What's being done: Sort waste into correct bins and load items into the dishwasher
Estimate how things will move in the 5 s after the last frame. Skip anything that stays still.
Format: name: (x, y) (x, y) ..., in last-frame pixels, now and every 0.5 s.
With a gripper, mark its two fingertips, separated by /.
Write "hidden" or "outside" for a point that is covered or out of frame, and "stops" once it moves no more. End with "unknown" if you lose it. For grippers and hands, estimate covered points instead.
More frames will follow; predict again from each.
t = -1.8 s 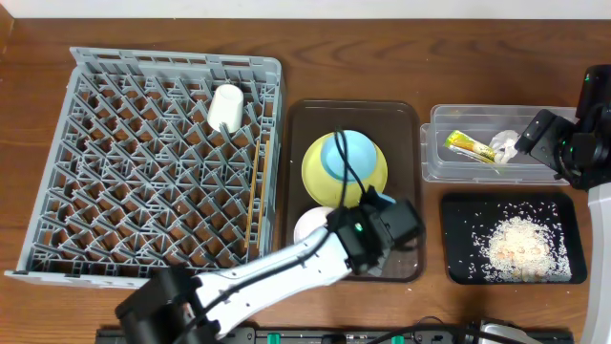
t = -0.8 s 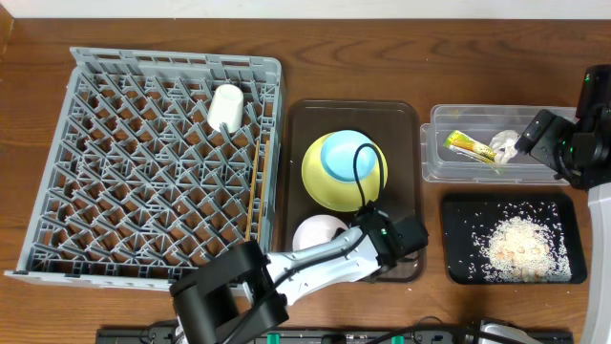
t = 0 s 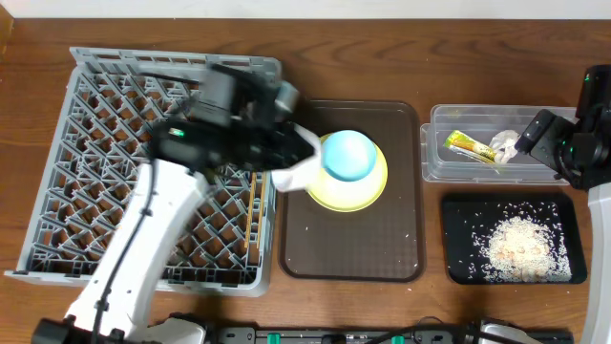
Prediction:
white bowl: (294, 161) (274, 140) (262, 141) (257, 137) (252, 140) (246, 148) (240, 157) (234, 166) stops
left gripper: (314, 154)/(310, 148) (277, 128)/(276, 123) (258, 126)/(257, 121) (252, 121)/(251, 117) (248, 125)/(247, 121) (246, 135)/(244, 130) (244, 146)/(242, 139) (243, 156)/(240, 148) (239, 162)/(236, 151) (234, 164)/(232, 149) (233, 149)/(231, 131)

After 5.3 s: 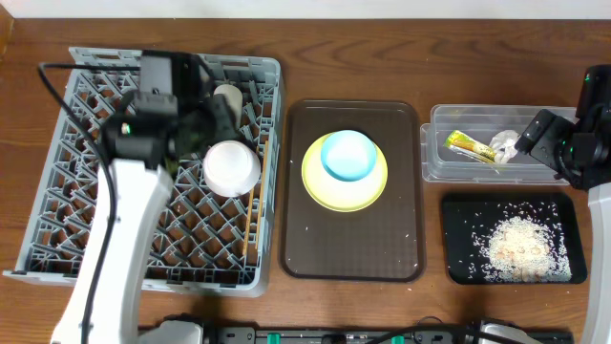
light blue bowl: (348, 156) (348, 156) (348, 156) (349, 156) (349, 157) (349, 157) (347, 158) (333, 168) (333, 172) stops
left gripper: (233, 140)/(231, 119) (314, 146)/(311, 125) (363, 167)/(357, 145) (363, 167)/(356, 146) (363, 166)/(355, 147) (368, 176)/(359, 156) (371, 185)/(362, 165) (359, 187)/(354, 172) (360, 189)/(359, 172) stops

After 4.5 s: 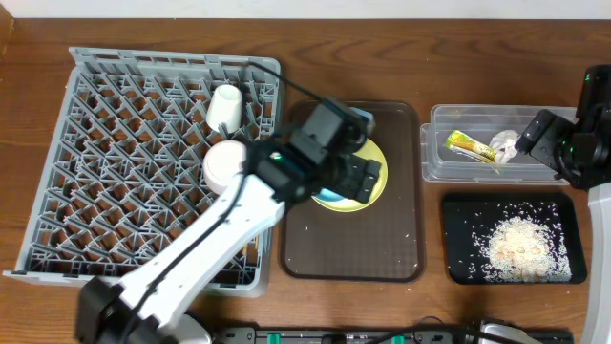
light blue bowl: (332, 176) (330, 176) (329, 176) (331, 199) (334, 225) (336, 249) (334, 248) (333, 248) (332, 248) (327, 248) (320, 248)
left gripper: (365, 194)/(368, 172) (359, 192)/(360, 175) (353, 190)/(351, 177) (337, 190)/(334, 180) (319, 190)/(317, 182) (307, 191)/(305, 183) (365, 220)/(358, 192) (376, 250)/(372, 229) (371, 258)/(365, 240) (359, 260)/(351, 246) (349, 258)/(344, 248)

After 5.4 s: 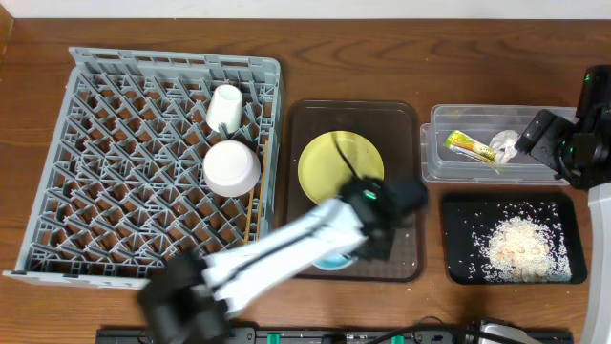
light blue bowl: (330, 240) (297, 217) (272, 212) (305, 247) (310, 248) (309, 248) (307, 247) (321, 227) (251, 213) (287, 228) (384, 240)
left gripper: (363, 253)/(360, 243) (317, 210)/(313, 204) (264, 203)/(263, 197) (256, 205)/(254, 201) (313, 217)/(307, 199) (348, 264)/(345, 244) (336, 257)/(329, 246) (347, 234)/(344, 226) (263, 204)/(260, 198) (219, 197)/(218, 190) (217, 194)/(215, 188)

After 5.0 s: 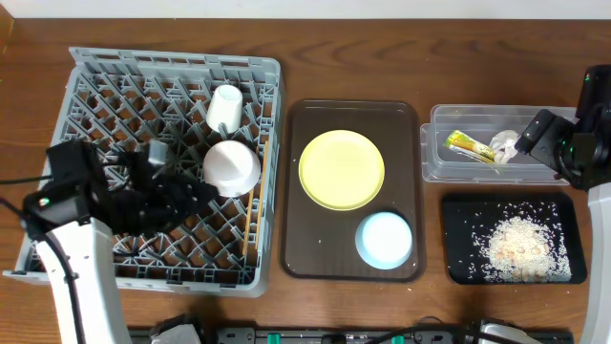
yellow plate: (341, 170) (341, 170) (341, 170) (341, 170) (343, 171) (343, 171) (344, 171) (347, 172) (354, 177) stops
left gripper: (217, 194)/(215, 188) (277, 186)/(275, 174) (336, 178)/(335, 160) (371, 176)/(369, 156) (365, 182)/(360, 164) (348, 182)/(344, 164) (331, 182)/(329, 164) (321, 186)/(320, 169) (320, 189)/(321, 175) (319, 187)/(322, 173) (254, 196)/(248, 170)

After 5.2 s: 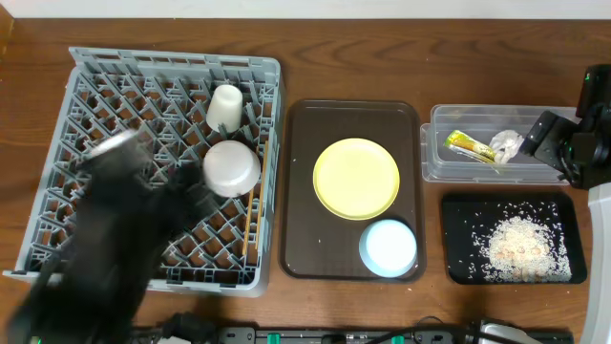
yellow plate: (356, 179) (356, 179) (356, 179) (356, 179) (356, 173) (355, 165) (327, 93) (230, 64) (166, 86) (182, 95) (192, 100)
left gripper: (212, 203)/(200, 170) (128, 280)/(90, 242) (119, 273)/(71, 234) (136, 247)/(88, 210) stops
right gripper: (520, 146)/(526, 153) (474, 123)/(479, 137) (373, 138)/(381, 159) (314, 172)/(326, 184) (315, 178)/(326, 183) (321, 168)/(328, 173) (313, 92)/(317, 97) (229, 74)/(231, 79) (171, 93)/(172, 97) (179, 99)/(181, 104) (183, 103)/(186, 108)

